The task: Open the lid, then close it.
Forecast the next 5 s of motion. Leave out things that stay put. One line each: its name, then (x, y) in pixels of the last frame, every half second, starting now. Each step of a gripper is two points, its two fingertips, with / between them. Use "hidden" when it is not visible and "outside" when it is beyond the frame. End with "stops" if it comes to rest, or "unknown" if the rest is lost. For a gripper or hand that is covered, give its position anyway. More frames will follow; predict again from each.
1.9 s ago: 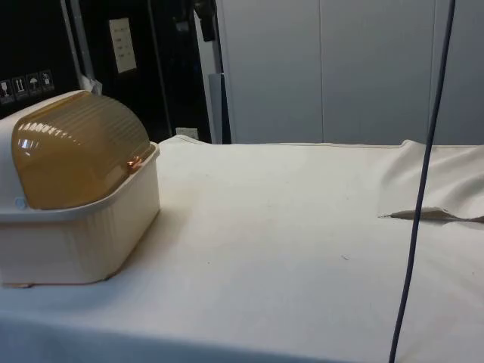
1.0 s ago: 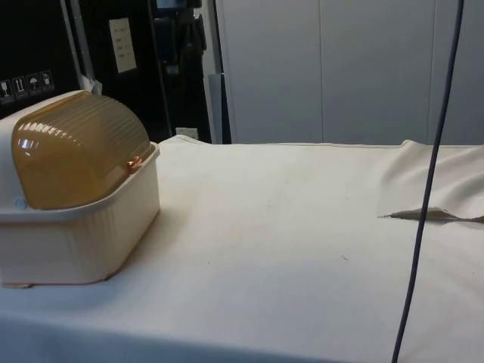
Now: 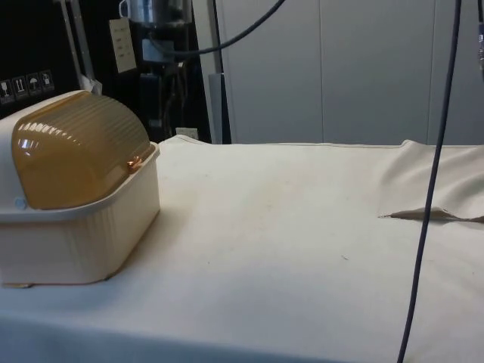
translucent amber lid: (79, 149) (79, 149) (79, 149) (79, 149) (79, 149) (76, 148) (64, 145) (59, 142) (57, 139) (53, 136) (47, 133)
black robot gripper: (157, 142)/(177, 126) (152, 158)/(170, 141) (147, 168)/(166, 150) (151, 167)/(158, 162) (149, 169)/(153, 166) (140, 167)/(144, 164) (129, 162)/(133, 159) (120, 148)/(124, 145) (110, 132)/(115, 130) (98, 123)/(103, 121) (86, 116)/(91, 114)

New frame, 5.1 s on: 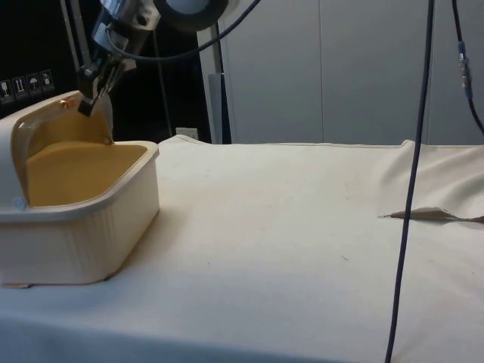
black robot gripper: (83, 115)/(88, 113) (72, 95)/(78, 92) (65, 74)/(71, 72) (59, 53)/(65, 51) (56, 37)/(62, 36) (64, 41)/(70, 39) (59, 42)/(75, 38) (49, 41)/(78, 34) (33, 48)/(65, 39) (13, 57)/(48, 47) (11, 70)/(39, 60)

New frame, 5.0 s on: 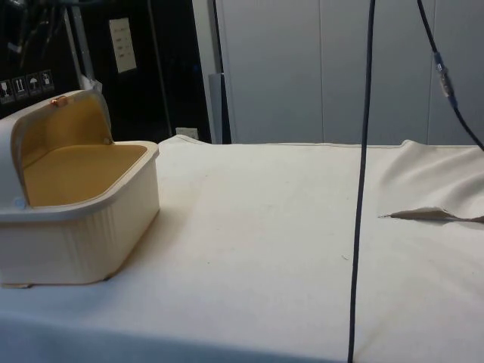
translucent amber lid: (42, 132) (42, 132) (42, 132) (42, 132) (42, 132) (43, 132) (47, 133) (53, 135) (60, 138) (68, 142) (79, 149)
black robot gripper: (11, 70)/(39, 60) (25, 74)/(33, 72) (31, 90)/(38, 87) (36, 96)/(44, 94) (42, 96)/(50, 94) (49, 100)/(56, 97) (60, 102)/(66, 100) (76, 106)/(82, 104) (97, 114)/(102, 112) (117, 124)/(121, 122) (129, 135)/(134, 132)

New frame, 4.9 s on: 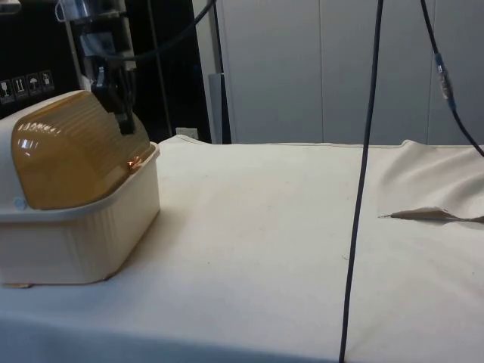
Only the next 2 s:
black robot gripper: (127, 134)/(132, 132) (139, 138)/(144, 136) (158, 140)/(163, 137) (173, 156)/(177, 153) (175, 160)/(180, 157)

